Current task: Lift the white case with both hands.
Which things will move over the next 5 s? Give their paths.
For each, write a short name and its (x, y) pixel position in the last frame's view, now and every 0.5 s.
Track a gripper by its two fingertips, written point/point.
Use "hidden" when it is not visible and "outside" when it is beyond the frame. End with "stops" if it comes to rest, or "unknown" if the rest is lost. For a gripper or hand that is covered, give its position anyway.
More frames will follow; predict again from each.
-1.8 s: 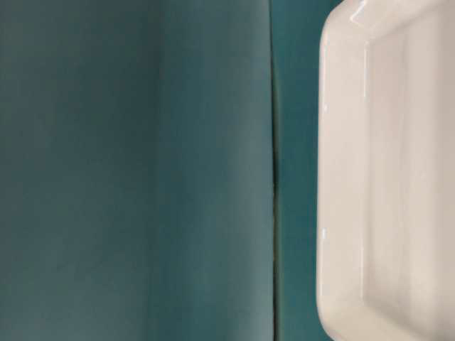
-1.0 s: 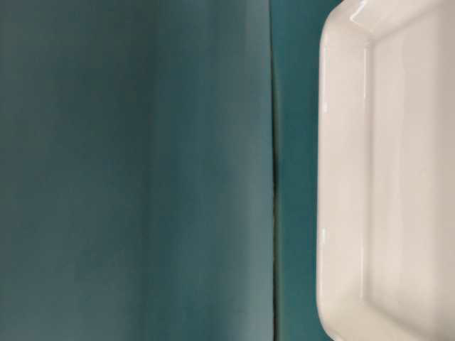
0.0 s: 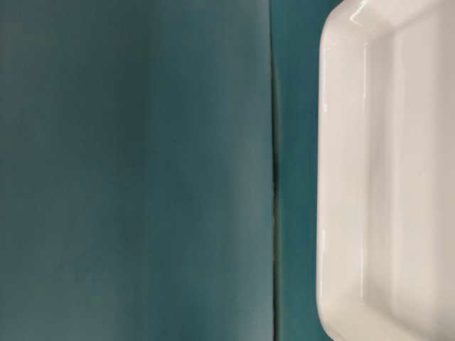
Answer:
white plastic case: (395, 171) (395, 171) (395, 171) (395, 171) (395, 171) (395, 171) (394, 172) (393, 172) (393, 173) (377, 171) (322, 167)
right gripper: outside outside outside outside outside (349, 20)/(340, 25) (363, 8)/(343, 11) (376, 0)/(346, 1) (377, 1)/(346, 1) outside outside

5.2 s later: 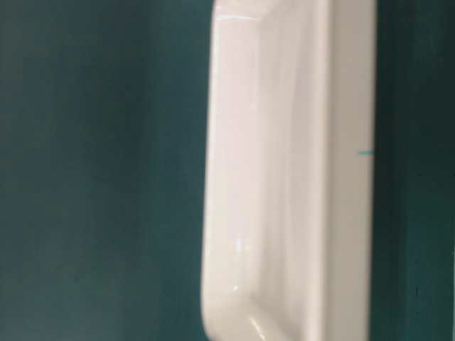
white plastic case: (289, 165) (183, 160) (64, 151) (25, 163) (2, 170) hidden hidden (69, 164) (213, 166) (292, 166) (358, 167)

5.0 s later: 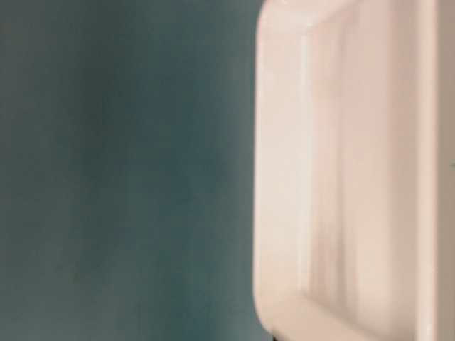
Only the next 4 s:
white plastic case: (358, 167) (378, 168) (386, 169) (390, 170) (387, 171) (389, 169) stops
left gripper: outside outside (357, 339)/(348, 340) (356, 339)/(348, 340) outside (352, 339)/(344, 340) (325, 339)/(318, 338) outside outside

